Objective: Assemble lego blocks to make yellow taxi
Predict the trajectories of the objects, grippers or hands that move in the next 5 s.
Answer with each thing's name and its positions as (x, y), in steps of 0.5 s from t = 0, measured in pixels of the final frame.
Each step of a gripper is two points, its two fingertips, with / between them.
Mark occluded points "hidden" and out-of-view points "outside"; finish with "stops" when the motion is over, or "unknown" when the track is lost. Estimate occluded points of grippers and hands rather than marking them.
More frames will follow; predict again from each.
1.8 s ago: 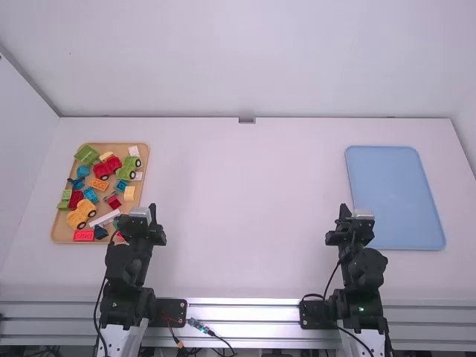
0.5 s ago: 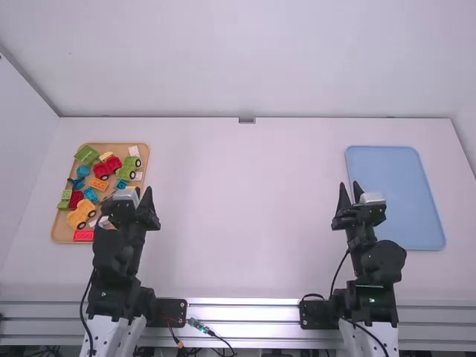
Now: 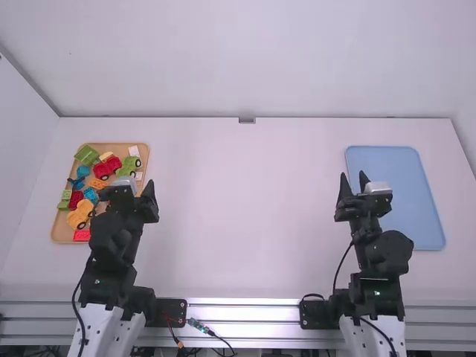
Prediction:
robot's left gripper: (135, 183)/(151, 182) (123, 154)/(151, 151) (132, 158)/(164, 153) (129, 162)/(162, 153) (107, 173)/(140, 159) (68, 185)/(102, 167) (46, 198)/(82, 185) (56, 181)/(91, 186) (46, 204)/(75, 217) (60, 212)/(85, 226) (59, 213)/(84, 226)
robot's right gripper: (342, 173)/(358, 172) (342, 153)/(367, 151) (340, 127)/(377, 126) (310, 136)/(345, 131) (301, 134)/(334, 125) (287, 137)/(317, 125) (295, 136)/(325, 126) (295, 137)/(325, 126) (294, 135)/(324, 124) (289, 131)/(320, 119) (291, 131)/(322, 120)

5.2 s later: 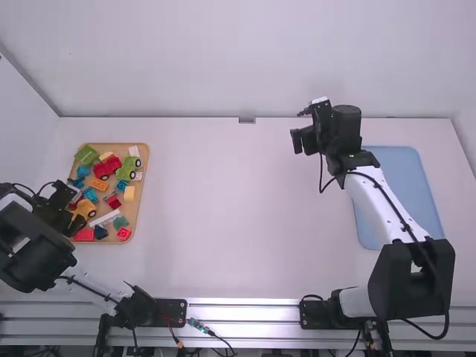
yellow wheeled lego car base: (81, 214) (81, 214) (81, 214) (81, 214) (80, 212) (73, 198) (126, 153) (220, 160) (239, 199) (239, 206) (239, 207)
robot's left gripper: (61, 211)/(86, 224) (63, 215)/(88, 226) (66, 215)/(90, 225) (69, 215)/(88, 222) (70, 215)/(86, 220) (64, 203)/(79, 207) (112, 156)/(125, 165) (210, 149)/(215, 165) (232, 188)/(236, 205) (231, 195)/(235, 212) (230, 198)/(235, 215)
robot's right gripper: (291, 131)/(322, 120) (291, 133)/(322, 121) (291, 133)/(322, 121) (291, 133)/(321, 121) (291, 133)/(322, 121) (291, 133)/(321, 122) (291, 131)/(322, 120) (305, 127)/(336, 119) (324, 131)/(356, 128) (310, 142)/(338, 132) (286, 168)/(308, 149)

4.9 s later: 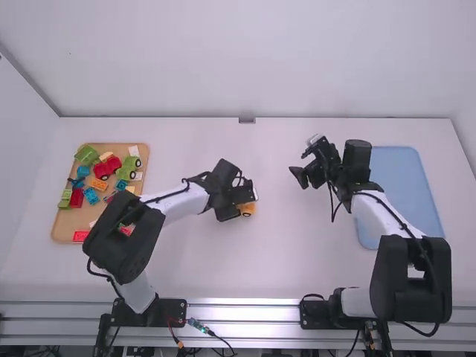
robot's left gripper: (231, 196)/(236, 213) (225, 199)/(231, 215) (224, 196)/(233, 221) (204, 162)/(216, 189) (86, 143)/(119, 148) (101, 169)/(131, 171) (119, 191)/(145, 192) (120, 190)/(137, 190) (119, 193)/(135, 193) (122, 194)/(138, 194) (124, 194)/(139, 195)

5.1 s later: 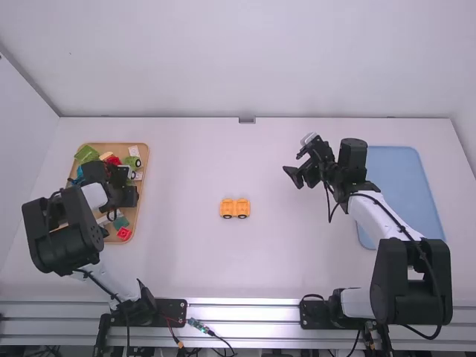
pale yellow lego block: hidden hidden hidden hidden hidden (143, 179) (197, 185) (213, 197) (219, 202) (223, 204) (226, 203)
robot's left gripper: (125, 196)/(139, 196) (127, 193)/(139, 194) (124, 195)/(139, 196) (129, 194)/(138, 195) (130, 195)/(137, 195) (134, 178)/(140, 180) (197, 183)/(200, 189) (210, 194)/(211, 201) (216, 198)/(217, 206) (221, 199)/(221, 206) (224, 197)/(224, 204)
robot's right gripper: (284, 167)/(305, 147) (284, 167)/(305, 147) (284, 167)/(305, 147) (284, 168)/(305, 148) (284, 170)/(304, 149) (278, 178)/(295, 156) (258, 201)/(266, 175) (244, 215)/(248, 188) (241, 215)/(245, 187) (239, 220)/(243, 192) (238, 221)/(240, 199)

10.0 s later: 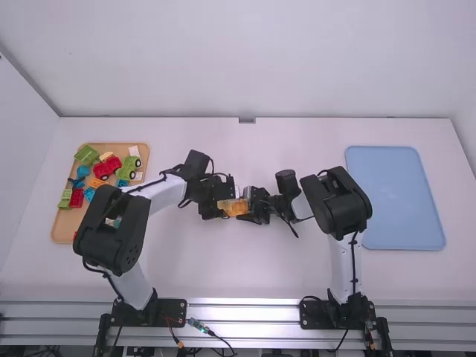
robot's left gripper: (225, 192)/(227, 214) (220, 188)/(222, 203) (227, 200)/(227, 200) (227, 202)/(227, 202) (228, 204)/(228, 204) (231, 205)/(231, 205) (231, 204)/(231, 204) (231, 202)/(231, 202) (205, 149)/(209, 155) (161, 149)/(187, 162) (110, 148)/(141, 151)
robot's right gripper: (237, 216)/(238, 201) (237, 216)/(238, 201) (237, 216)/(238, 201) (237, 216)/(238, 201) (237, 216)/(238, 201) (237, 216)/(238, 201) (238, 215)/(239, 199) (238, 214)/(239, 199) (239, 214)/(241, 199) (239, 216)/(241, 197) (243, 216)/(247, 190)

